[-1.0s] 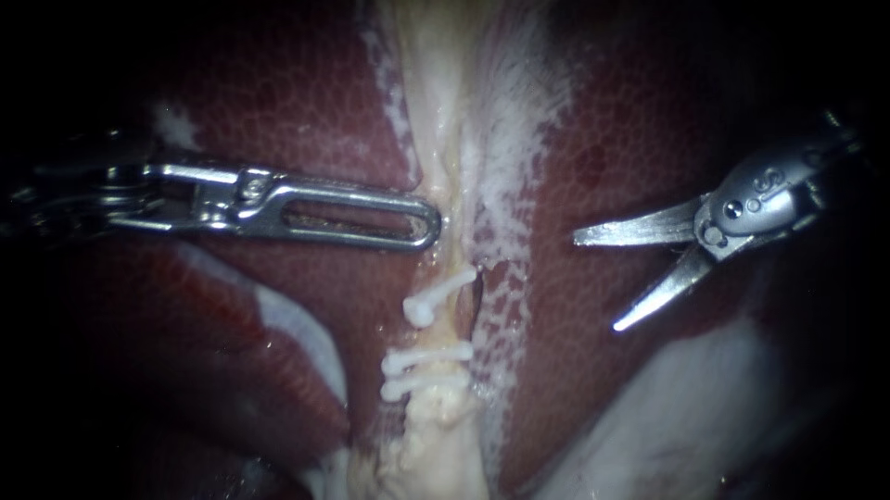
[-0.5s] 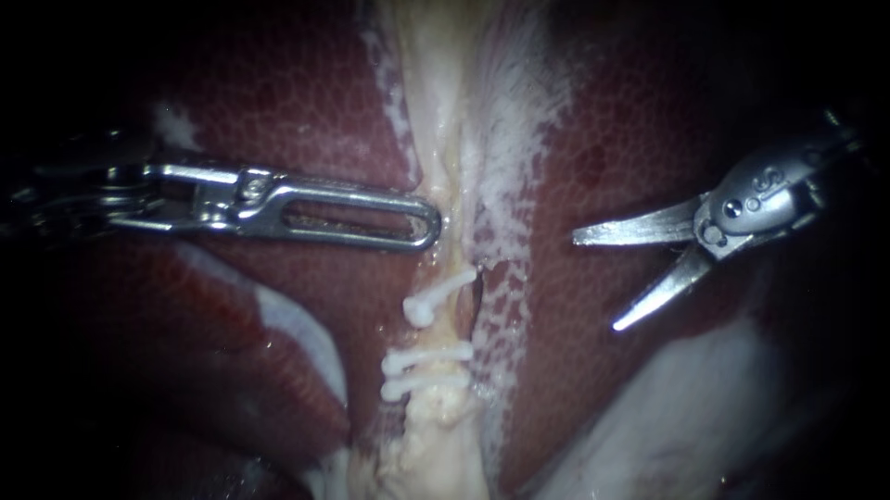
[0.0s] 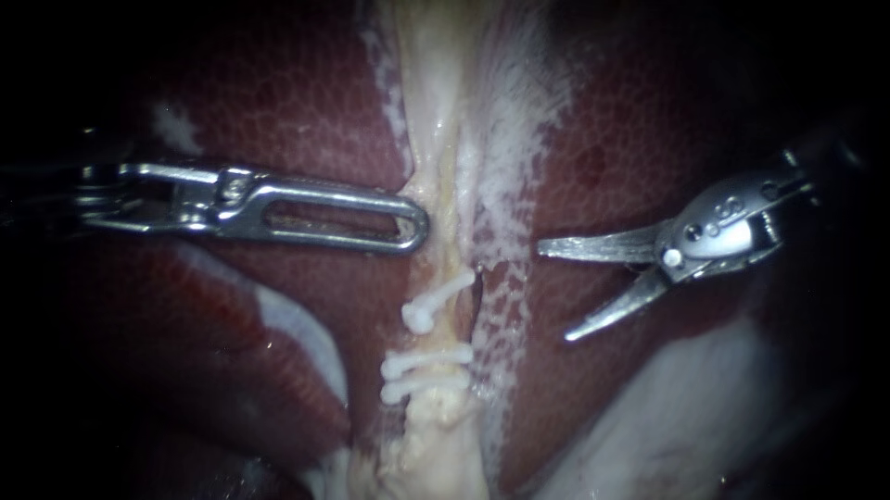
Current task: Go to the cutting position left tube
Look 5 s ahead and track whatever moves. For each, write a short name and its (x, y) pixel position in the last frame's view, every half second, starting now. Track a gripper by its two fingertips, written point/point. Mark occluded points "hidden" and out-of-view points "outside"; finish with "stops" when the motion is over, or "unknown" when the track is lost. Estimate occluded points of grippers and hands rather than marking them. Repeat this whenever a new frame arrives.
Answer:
pale tissue tube with white clips: (438, 272) (427, 275) (412, 276) (400, 276) (391, 275) stops
left gripper: (428, 226)/(424, 232) (402, 221)/(399, 228) (380, 221)/(376, 228) (364, 224)/(360, 230) (349, 220)/(346, 227) (345, 219)/(342, 226) stops
right gripper: (538, 249)/(566, 339) (491, 275)/(513, 362) (448, 309)/(469, 395) (412, 320)/(435, 403) (401, 323)/(424, 404) (390, 327)/(410, 407) (378, 332)/(396, 410) (379, 335)/(382, 398) (379, 339)/(369, 385) (380, 341)/(363, 381) (380, 341)/(362, 381)

